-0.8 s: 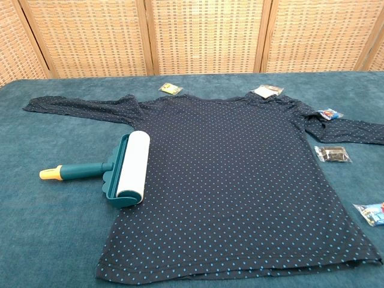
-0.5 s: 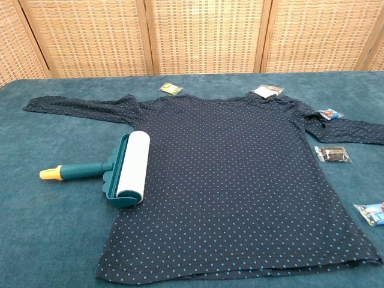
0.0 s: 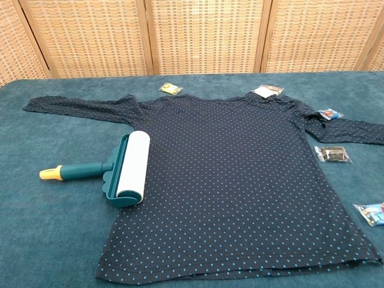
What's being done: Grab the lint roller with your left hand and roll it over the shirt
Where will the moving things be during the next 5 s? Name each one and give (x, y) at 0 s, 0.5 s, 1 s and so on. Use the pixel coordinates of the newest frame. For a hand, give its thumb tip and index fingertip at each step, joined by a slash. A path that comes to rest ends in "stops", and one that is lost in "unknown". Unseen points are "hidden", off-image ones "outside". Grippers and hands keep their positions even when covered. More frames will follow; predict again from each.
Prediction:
teal lint roller: (113, 170) (113, 170) (113, 170) (113, 170) (113, 170) (113, 170) (113, 170) (113, 170) (114, 168) (112, 162) (106, 148)
left robot hand: outside outside outside outside (29, 150)/(37, 128) (39, 158)/(46, 138) (57, 169)/(63, 150) (70, 177)/(77, 158) (80, 180)/(82, 163) (81, 173)/(81, 158) (73, 153)/(74, 138)

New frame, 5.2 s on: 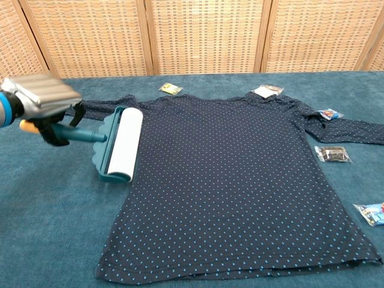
teal lint roller: (103, 141) (126, 141) (143, 146) (173, 150) (204, 154) (178, 154) (134, 154) (161, 156) (197, 159) (177, 158) (134, 143)
left robot hand: (68, 143)/(70, 127) (94, 142)/(96, 127) (112, 145)/(115, 130) (141, 149)/(145, 134) (172, 152)/(176, 137) (145, 152)/(151, 137) (101, 149)/(108, 134) (128, 153)/(135, 138) (164, 158)/(170, 143) (144, 156)/(150, 141) (103, 146)/(107, 130)

